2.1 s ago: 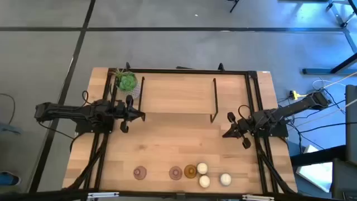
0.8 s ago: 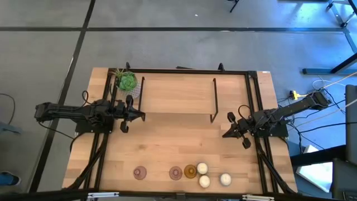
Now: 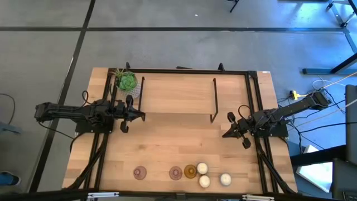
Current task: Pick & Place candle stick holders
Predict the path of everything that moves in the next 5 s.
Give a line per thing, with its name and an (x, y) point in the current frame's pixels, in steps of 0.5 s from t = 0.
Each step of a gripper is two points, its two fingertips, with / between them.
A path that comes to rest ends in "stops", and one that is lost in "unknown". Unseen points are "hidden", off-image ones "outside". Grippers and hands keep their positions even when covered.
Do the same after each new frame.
robot's left gripper: (145, 114)/(145, 115) (145, 114)/(145, 115) (139, 105)/(139, 105) (141, 126)/(141, 127) (166, 131)/(166, 132) (164, 135)/(164, 136) (165, 136)/(165, 136) (166, 135)/(166, 135) (167, 136)/(167, 136) (160, 156)/(160, 156) (155, 163)/(155, 163)
robot's right gripper: (222, 137)/(222, 137) (222, 137)/(222, 137) (223, 136)/(223, 136) (223, 135)/(223, 135) (228, 132)/(228, 132) (233, 131)/(232, 129) (231, 162)/(227, 157) (235, 165)/(235, 160) (231, 180)/(230, 175) outside/(232, 195) (216, 199)/(215, 191)

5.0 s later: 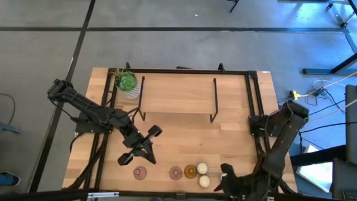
white candle in grey holder: (225, 179) (225, 179) (225, 179) (225, 178) (224, 178) (224, 179) (224, 179) (224, 180) (224, 180) (220, 175) (217, 172)
robot's right gripper: (216, 199)/(215, 191) (229, 186)/(232, 181) (233, 178)/(237, 174) (227, 178)/(231, 174) (228, 177)/(231, 173) (227, 178)/(231, 173) (224, 188)/(227, 182) (229, 194)/(233, 187) (229, 188)/(236, 178) (223, 183)/(232, 172) (224, 183)/(233, 172)

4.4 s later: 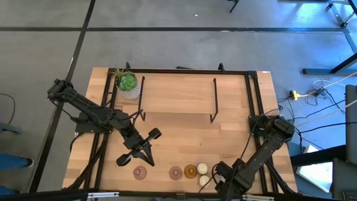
white candle in grey holder: (220, 176) (218, 173) (215, 170) (216, 171) (219, 177) (221, 179) (220, 178) stops
robot's right gripper: (224, 183)/(233, 172) (224, 183)/(232, 173) (226, 184)/(233, 172) (220, 182)/(227, 170) (221, 188)/(229, 176) (222, 186)/(231, 173) (221, 186)/(230, 173) (220, 185)/(229, 173) (218, 187)/(228, 175) (218, 189)/(227, 177) (221, 184)/(229, 174)

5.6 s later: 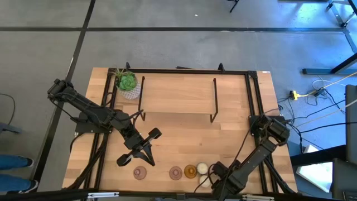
white candle in grey holder: (215, 173) (213, 170) (209, 163) (201, 154) hidden hidden hidden (180, 89) (178, 93) (175, 99) (175, 99)
robot's left gripper: (154, 165)/(154, 165) (154, 165)/(154, 165) (154, 165)/(154, 165) (151, 167)/(151, 167) (158, 151)/(158, 151) (153, 121)/(153, 121) (150, 116)/(150, 116) (139, 123)/(138, 123) (133, 127)/(133, 127) stops
robot's right gripper: (222, 182)/(230, 173) (221, 177)/(229, 168) (219, 166)/(227, 157) (211, 154)/(217, 144) (203, 146)/(207, 135) (196, 145)/(200, 133) (187, 119)/(191, 108) (177, 101)/(181, 90) (176, 105)/(180, 95) (173, 108)/(177, 98) (173, 107)/(177, 95)

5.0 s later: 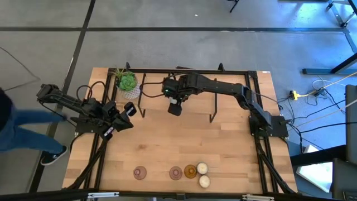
white candle in grey holder: (175, 99) (175, 100) (175, 100) (175, 100) (175, 100) (176, 100) (178, 100) (182, 100) stops
wooden shelf with black metal legs: (178, 94) (178, 94) (178, 94) (178, 94) (178, 94) (179, 94) (182, 94) (186, 94) stops
robot's left gripper: (133, 126)/(133, 127) (131, 128)/(131, 128) (129, 130)/(129, 130) (145, 105)/(145, 105) (135, 95)/(135, 95) (136, 101)/(136, 101) (145, 104)/(146, 104) (146, 100)/(146, 100) (146, 108)/(146, 108) (147, 125)/(147, 126) (147, 125)/(147, 126)
robot's right gripper: (173, 107)/(177, 95) (168, 107)/(170, 93) (171, 149)/(171, 131) (174, 137)/(181, 123) (194, 138)/(207, 125) (194, 135)/(206, 122) (193, 134)/(206, 121) (194, 137)/(205, 123) (193, 144)/(203, 130) (172, 173)/(169, 157) (179, 156)/(177, 139)

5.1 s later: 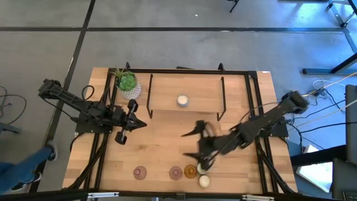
robot's left gripper: (147, 125)/(147, 125) (147, 124)/(147, 124) (149, 120)/(149, 121) (154, 116)/(154, 116) (154, 114)/(154, 115) (156, 116)/(157, 119) (169, 104)/(170, 107) (175, 99)/(176, 102) (177, 98)/(178, 101) (177, 100)/(178, 103) (176, 127)/(176, 131)
robot's right gripper: (183, 152)/(182, 135) (192, 130)/(194, 115) (192, 132)/(194, 117) (193, 132)/(195, 118) (193, 133)/(195, 119) (193, 133)/(195, 119) (193, 133)/(195, 119) (194, 137)/(196, 123) stops

